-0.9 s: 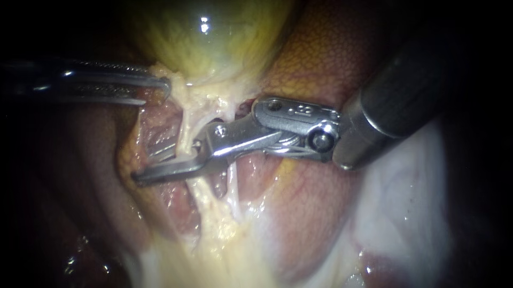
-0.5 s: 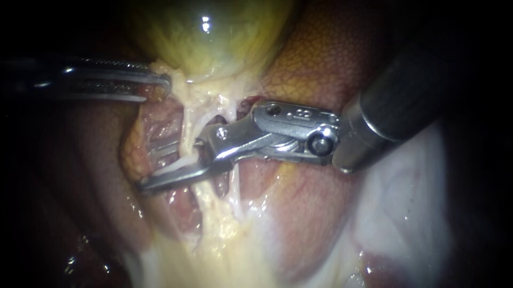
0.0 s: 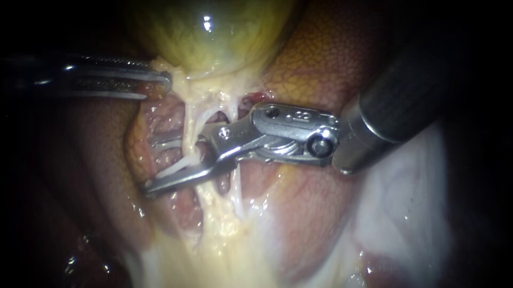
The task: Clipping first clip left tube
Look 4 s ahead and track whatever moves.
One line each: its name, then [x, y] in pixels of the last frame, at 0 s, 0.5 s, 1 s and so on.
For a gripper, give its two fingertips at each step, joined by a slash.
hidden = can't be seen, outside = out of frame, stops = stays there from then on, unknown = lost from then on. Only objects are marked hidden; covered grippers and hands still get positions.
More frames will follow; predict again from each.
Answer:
white plastic clip: [179, 155] [191, 153] [204, 151] [214, 147] [223, 152] [219, 161] [214, 180] [214, 207] [212, 224]
thick cream-colored tissue tube: [192, 150] [202, 150] [208, 150] [208, 150] [208, 150] [208, 151] [209, 155] [210, 160] [208, 163]
right gripper: [151, 145]/[144, 191] [163, 142]/[156, 187] [175, 139]/[169, 184] [187, 137]/[181, 179] [195, 142]/[196, 185] [186, 152]/[199, 198] [178, 175]/[199, 219] [176, 204]/[201, 246] [174, 221]/[200, 263]

